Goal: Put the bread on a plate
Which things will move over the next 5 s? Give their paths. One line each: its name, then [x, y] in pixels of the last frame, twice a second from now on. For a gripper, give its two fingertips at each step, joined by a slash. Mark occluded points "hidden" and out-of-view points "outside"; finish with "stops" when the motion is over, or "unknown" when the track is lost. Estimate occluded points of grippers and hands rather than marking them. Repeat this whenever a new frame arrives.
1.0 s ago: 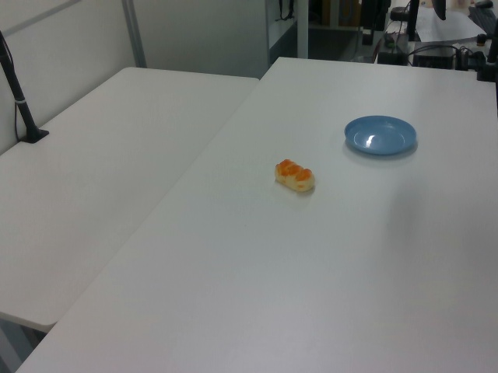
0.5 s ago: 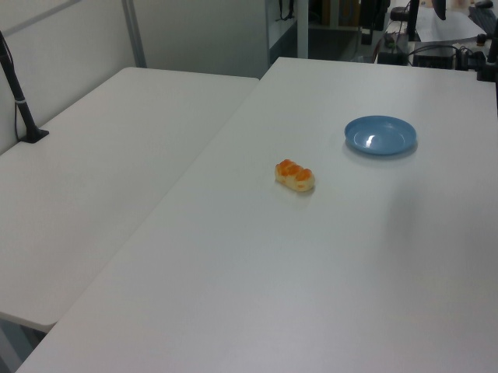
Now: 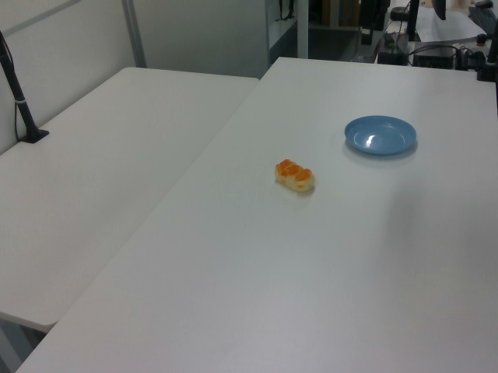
gripper: [378, 31]/[366, 44] [378, 31]/[366, 45] [378, 31]/[366, 45] [378, 31]/[366, 45] [380, 33]/[365, 47] [369, 41]/[350, 53] [334, 82]/[313, 94] [313, 128]/[290, 142] [311, 145]/[288, 160] [309, 159]/[287, 176] [310, 169]/[290, 185]

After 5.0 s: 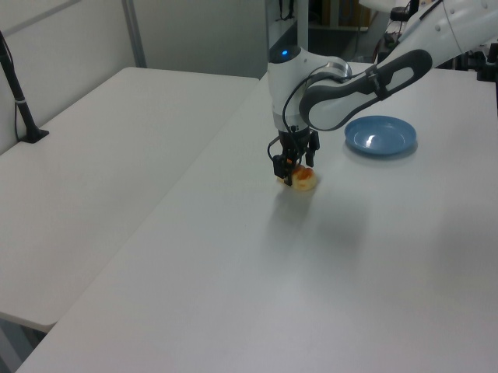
small bread roll with orange top: [296, 175] [296, 148] [336, 84] [370, 62] [376, 93] [379, 119] [381, 127] stops
gripper: [310, 167]/[289, 184] [300, 153]/[289, 161] [341, 87]/[331, 94] [377, 64]/[368, 70] [383, 95]/[375, 102] [384, 121]/[376, 127] [388, 116]/[372, 129] [389, 78]/[369, 91] [377, 30]/[358, 43] [364, 37]/[350, 52] [368, 34]/[357, 49]

